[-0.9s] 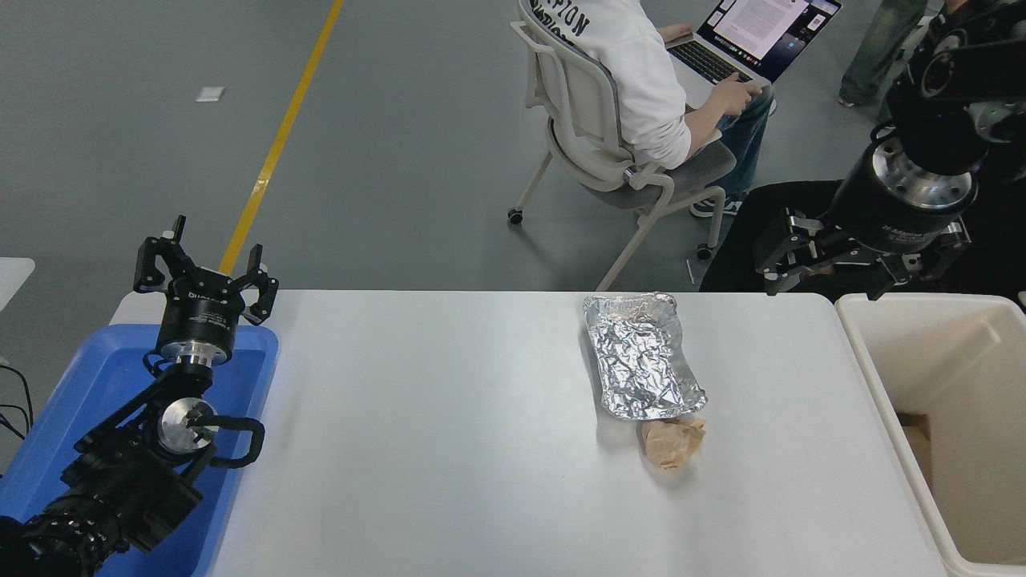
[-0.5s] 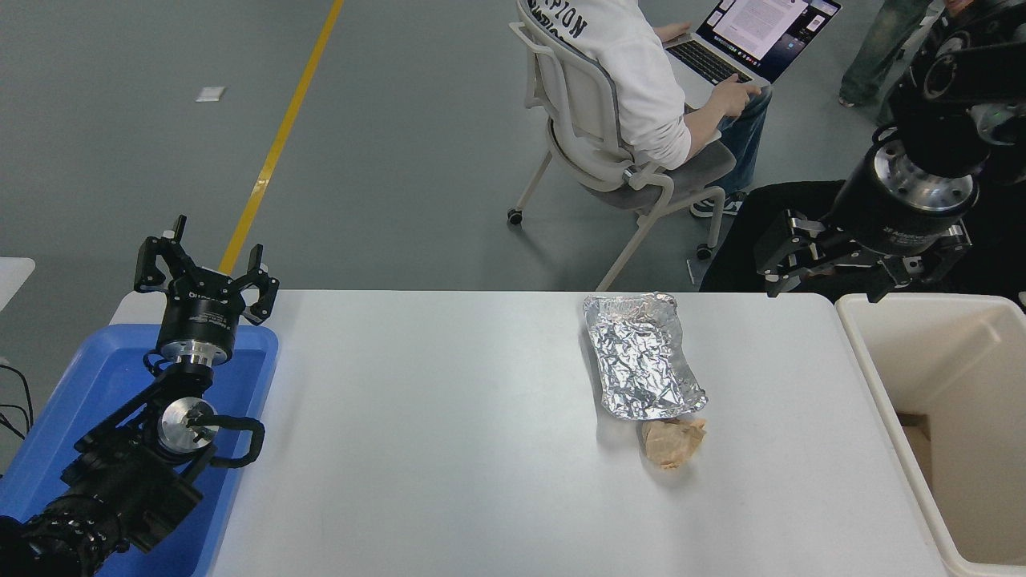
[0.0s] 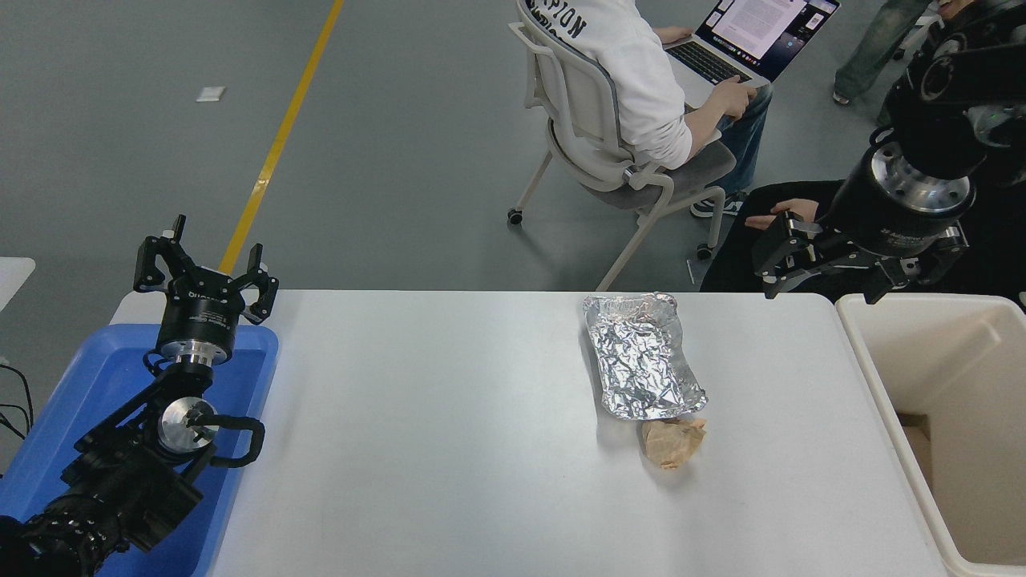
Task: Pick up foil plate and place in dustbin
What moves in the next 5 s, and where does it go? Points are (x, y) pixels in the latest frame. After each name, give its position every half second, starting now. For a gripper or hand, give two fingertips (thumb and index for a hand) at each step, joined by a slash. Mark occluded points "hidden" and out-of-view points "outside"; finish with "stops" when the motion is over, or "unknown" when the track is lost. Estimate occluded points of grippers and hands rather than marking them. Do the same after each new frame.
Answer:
aluminium foil tray: (641, 357) (641, 357) (641, 357) (641, 357) (641, 357) (641, 357) (641, 356) (642, 350) (639, 334) (648, 318) (662, 303)
left hand (person in white): (737, 75)/(755, 87) (737, 75)/(755, 87) (737, 75)/(755, 87) (744, 75)/(760, 89) (774, 95)/(787, 117) (781, 165)/(796, 187) (794, 186)/(813, 208) (797, 184)/(816, 200) (793, 185)/(811, 197) (789, 184)/(806, 195) (786, 182)/(802, 194)
right hand (person in black): (771, 212)/(745, 221) (821, 77)/(794, 73) (797, 170)/(784, 180) (797, 169)/(785, 178) (800, 170)/(788, 179) (803, 169)/(790, 178) (814, 174)/(802, 183) (823, 176)/(810, 186) (825, 176)/(812, 187) (826, 175)/(812, 186) outside
robot's right gripper: (780, 292)/(873, 296) (780, 296)/(873, 300) (762, 317)/(850, 324) (732, 329)/(804, 335) (701, 349)/(765, 352) (673, 371)/(732, 370) (690, 373)/(713, 372) (688, 380)/(688, 380) (678, 372)/(678, 372) (698, 347)/(698, 347) (729, 345)/(729, 345)

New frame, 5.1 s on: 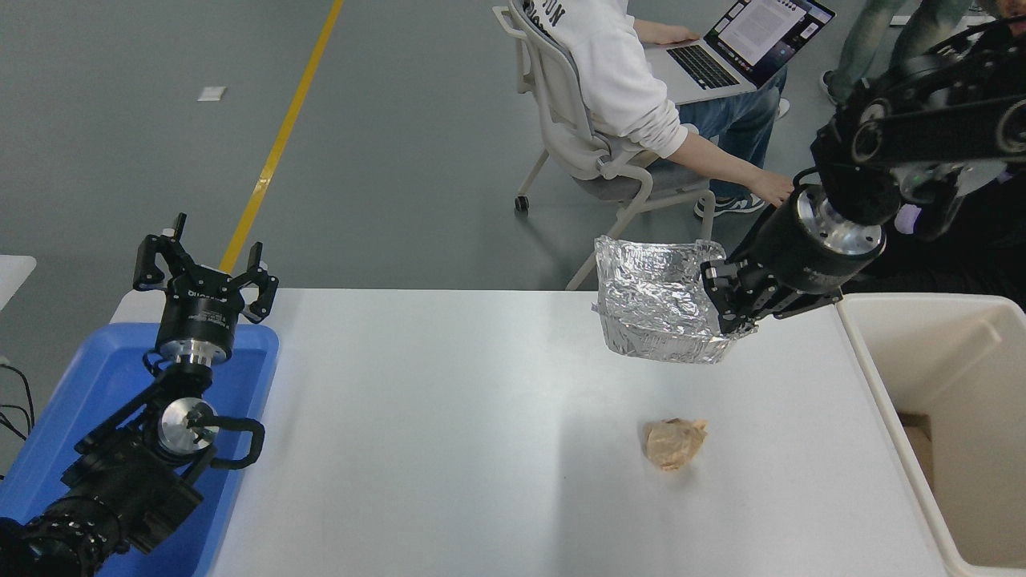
aluminium foil tray: (664, 300) (702, 230) (757, 215) (968, 241) (1019, 279) (1019, 326) (1011, 384) (1010, 402) hidden hidden hidden
right hand (person in black): outside outside outside (827, 178)/(813, 189) (829, 178)/(816, 189) (828, 178)/(814, 189) (827, 178)/(814, 189) (825, 172)/(811, 182) (800, 152)/(780, 162) (747, 161)/(728, 187) (749, 154)/(733, 181)
robot's right gripper: (733, 333)/(733, 333) (777, 261)/(777, 261) (881, 252)/(881, 252) outside outside outside outside outside outside (978, 350)/outside (854, 314)/(939, 337)

